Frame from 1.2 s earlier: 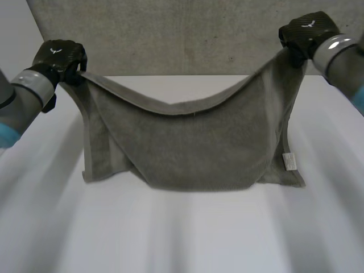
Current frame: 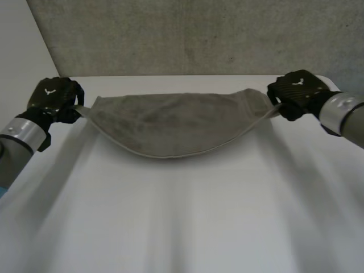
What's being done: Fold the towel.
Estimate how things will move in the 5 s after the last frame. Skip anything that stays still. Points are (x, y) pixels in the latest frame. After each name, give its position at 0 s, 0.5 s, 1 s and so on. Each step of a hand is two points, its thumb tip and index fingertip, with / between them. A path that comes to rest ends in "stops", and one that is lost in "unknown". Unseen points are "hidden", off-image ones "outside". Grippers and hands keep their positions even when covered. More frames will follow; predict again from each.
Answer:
gray towel: (176, 121) (187, 129) (197, 137) (197, 132) (194, 133) (191, 135) (191, 135) (229, 139) (223, 142) (214, 143) (216, 143)
left hand: (78, 116)/(81, 106) (88, 123)/(91, 111) (98, 129)/(101, 116) (101, 126)/(104, 111) (96, 125)/(101, 112) (90, 125)/(97, 117) (91, 139)/(94, 126) (96, 148)/(98, 115) (101, 151)/(103, 117) (109, 152)/(114, 117) (151, 146)/(161, 109)
right hand: (282, 113)/(276, 105) (289, 114)/(282, 103) (296, 115)/(287, 101) (291, 114)/(284, 99) (296, 129)/(286, 104) (303, 148)/(288, 113) (295, 150)/(286, 133) (348, 138)/(341, 122) (242, 105)/(226, 86) (219, 125)/(207, 109) (273, 169)/(260, 133)

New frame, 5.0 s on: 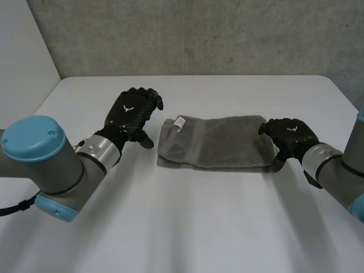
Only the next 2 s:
gray towel: (216, 143) (216, 143) (227, 149) (228, 152) (217, 150)
left hand: (151, 146)/(161, 109) (151, 151)/(158, 122) (149, 154)/(158, 119) (148, 148)/(157, 108) (148, 138)/(155, 97)
right hand: (273, 169)/(260, 133) (273, 168)/(262, 153) (278, 157)/(267, 140) (249, 157)/(234, 137) (210, 182)/(192, 160)

